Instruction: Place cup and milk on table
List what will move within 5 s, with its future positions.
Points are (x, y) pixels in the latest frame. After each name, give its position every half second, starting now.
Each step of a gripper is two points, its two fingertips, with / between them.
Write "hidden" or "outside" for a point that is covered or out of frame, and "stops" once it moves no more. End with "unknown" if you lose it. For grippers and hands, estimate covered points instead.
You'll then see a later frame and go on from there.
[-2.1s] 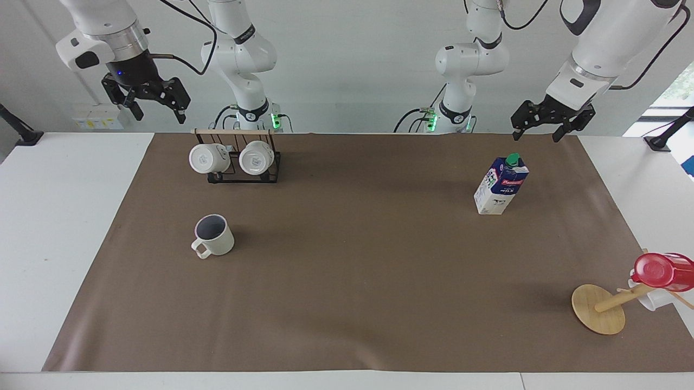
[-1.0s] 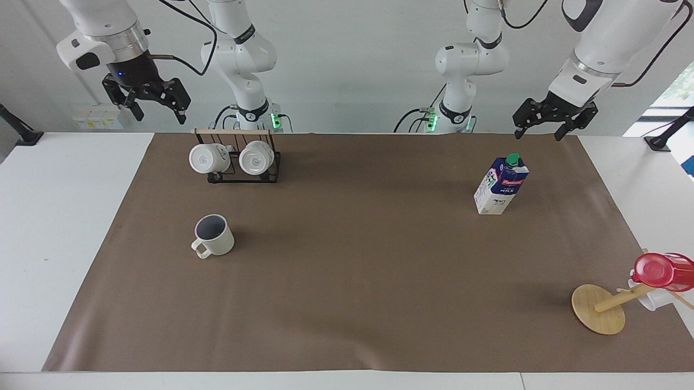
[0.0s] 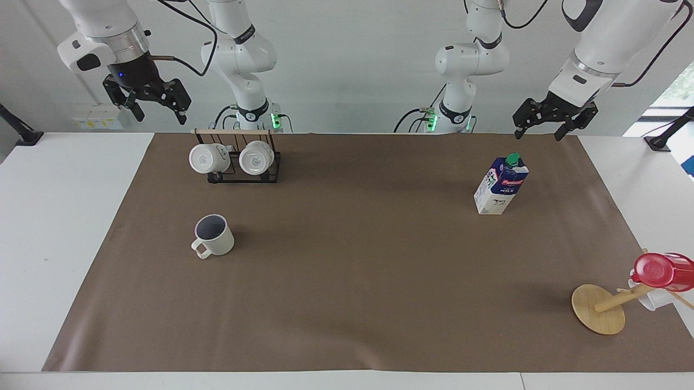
robot's right gripper: (142, 118)/(181, 121) (142, 118)/(181, 122) (142, 124)/(182, 127) (169, 159)/(207, 162) (185, 199)/(221, 202) (205, 224)/(238, 226) (212, 233)/(243, 234) (212, 235)/(243, 235) (220, 237)/(237, 237) (227, 238)/(229, 238) (224, 235)/(225, 235)

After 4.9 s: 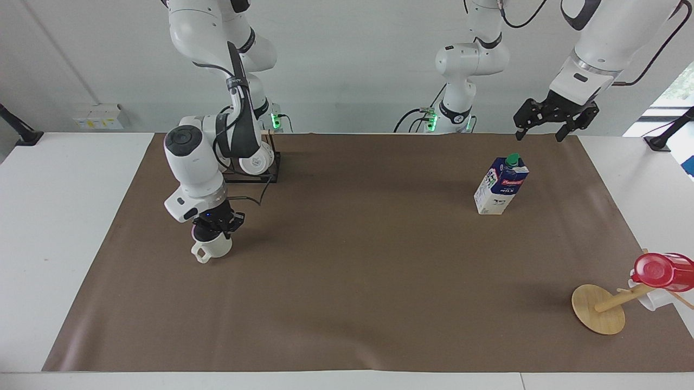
white mug with dark interior: (211, 239) (221, 227) (262, 216) (307, 207) (334, 208) stops
robot's left gripper: (521, 138)/(558, 138) (521, 138)/(558, 138) (519, 138)/(556, 138) (513, 145)/(547, 144) (509, 154)/(543, 155) (506, 159)/(539, 161) (501, 159)/(534, 161) (499, 161)/(532, 163) (497, 165)/(529, 167) (496, 167)/(528, 169) (499, 169)/(523, 171)
robot's right gripper: (225, 237)/(226, 237) (230, 224)/(231, 224) (276, 215)/(278, 215) (323, 209)/(324, 209) (347, 212)/(348, 212) (349, 214)/(351, 214) (349, 215)/(350, 216) (342, 215)/(357, 220) (321, 204)/(351, 211) (284, 191)/(318, 195) (221, 168)/(258, 173)

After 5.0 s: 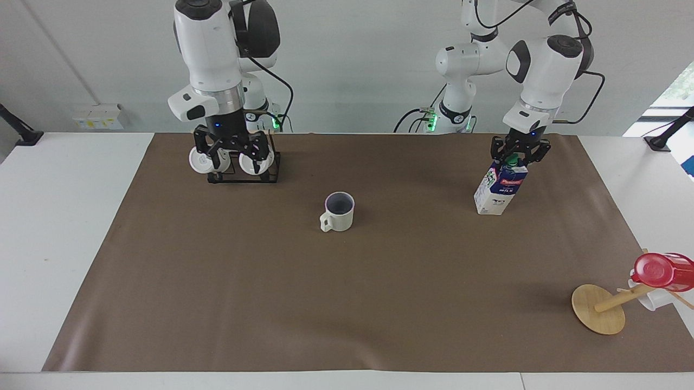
blue and white milk carton: (500, 185) (500, 185) (503, 183) (483, 181) (460, 183) (425, 184) (403, 188) (389, 198) (383, 206) stops
robot's left gripper: (499, 169)/(523, 171) (501, 170)/(520, 171) (505, 166)/(523, 167) (485, 163)/(503, 163) (462, 165)/(480, 165) (423, 164)/(441, 164) (401, 171)/(418, 171) (385, 183)/(403, 181) (379, 190)/(397, 189) (376, 191)/(399, 189) (372, 191)/(401, 188)
robot's right gripper: (221, 168)/(258, 173) (181, 137)/(220, 141) (162, 123)/(201, 126) (158, 124)/(197, 127) (151, 122)/(190, 125) (153, 119)/(193, 120) (151, 119)/(191, 120) (153, 117)/(193, 118) stops

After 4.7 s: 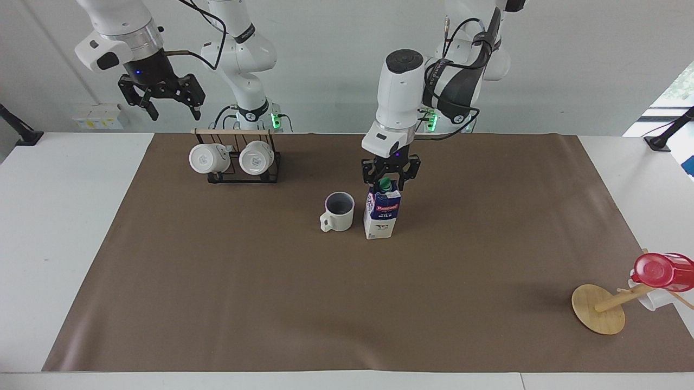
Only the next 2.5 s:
robot's left gripper: (375, 192)/(400, 190) (367, 189)/(399, 185) (376, 174)/(409, 169) (424, 165)/(460, 161) (486, 157)/(525, 155) (514, 150)/(552, 147)

